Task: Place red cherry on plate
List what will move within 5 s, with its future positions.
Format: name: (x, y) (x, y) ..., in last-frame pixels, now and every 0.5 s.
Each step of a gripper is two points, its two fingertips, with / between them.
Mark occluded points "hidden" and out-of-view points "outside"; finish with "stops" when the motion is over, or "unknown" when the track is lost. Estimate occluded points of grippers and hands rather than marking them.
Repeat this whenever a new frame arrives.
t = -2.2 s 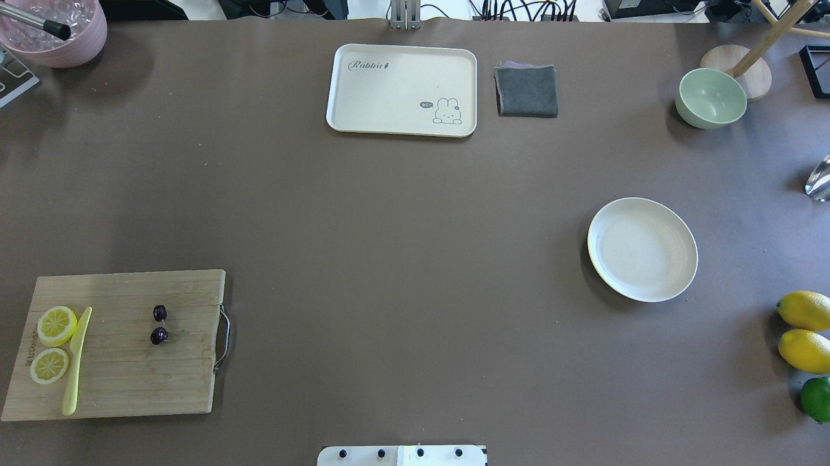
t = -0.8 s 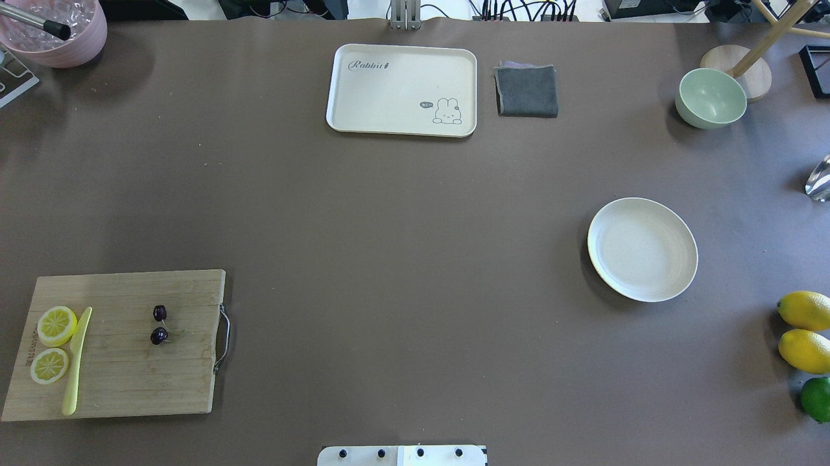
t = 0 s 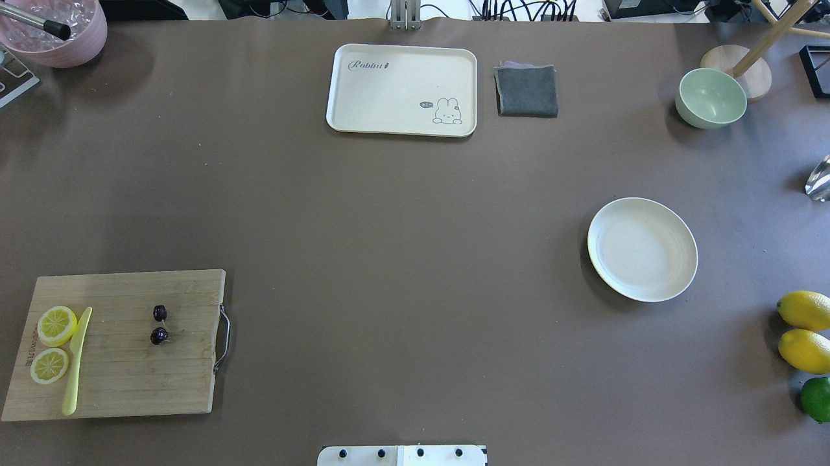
round cream plate: (642, 250) (642, 250) (642, 250) (642, 250) (641, 248) (621, 238) (556, 239) (466, 257) (435, 279) (428, 285) (426, 287)
robot's left gripper: outside outside outside outside outside outside outside (31, 245)/(74, 239) (96, 289)/(140, 280) (130, 318)/(170, 308) (148, 320)/(171, 314)
robot's right gripper: outside (755, 218)/(798, 215) (701, 237)/(734, 232) (676, 234)/(702, 230) (685, 235)/(688, 235) (675, 233)/(677, 233) (610, 221)/(612, 221) (519, 255)/(520, 256) (488, 278)/(490, 278) (479, 283)/(481, 284) (479, 285)/(481, 285)

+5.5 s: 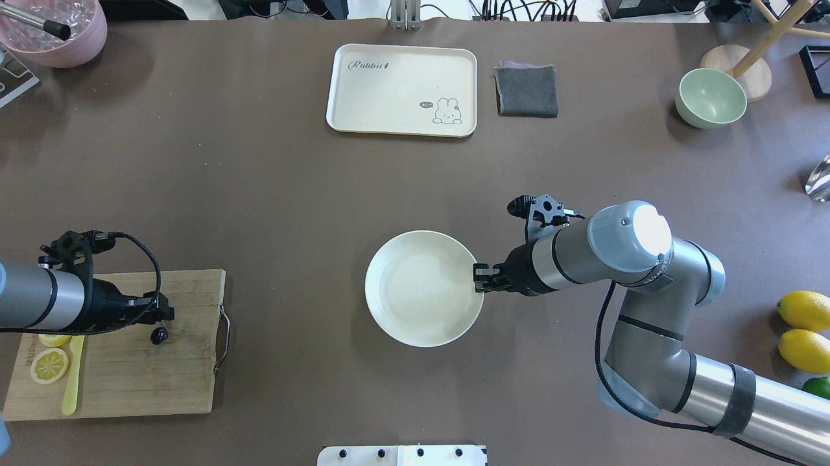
pair of dark red cherries: (160, 325) (162, 323) (194, 313) (271, 291) (357, 296) (414, 308) (421, 311) stops
robot's left gripper: (155, 318)/(172, 314) (161, 316)/(166, 314) (183, 305)/(188, 304) (262, 278)/(268, 276) (363, 283)/(368, 281) (406, 299)/(412, 297) (386, 289)/(420, 278) (286, 251)/(338, 247) (97, 197)/(154, 210) outside outside
robot's right gripper: (480, 285)/(482, 285) (477, 286)/(479, 287) (462, 287)/(484, 289) (481, 250)/(524, 257) (558, 221)/(599, 227) (607, 219)/(648, 222) (624, 215)/(665, 218) (680, 212)/(721, 208) (755, 204)/(798, 193) outside outside

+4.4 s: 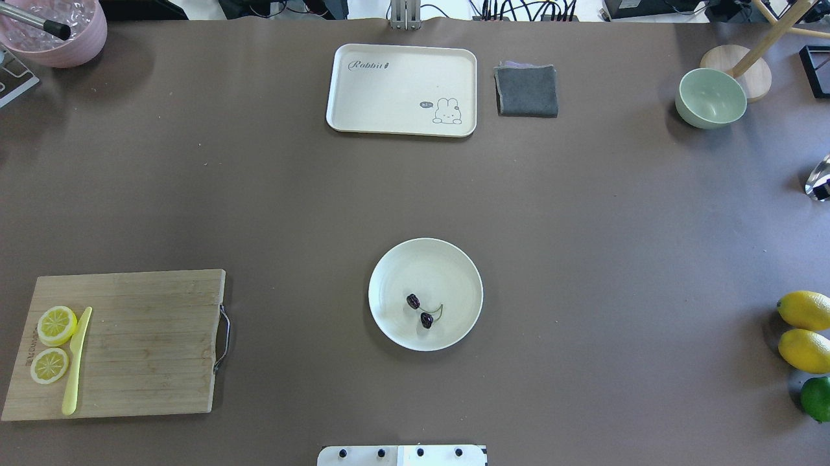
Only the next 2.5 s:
robot's right gripper: (819, 194)/outside outside stops

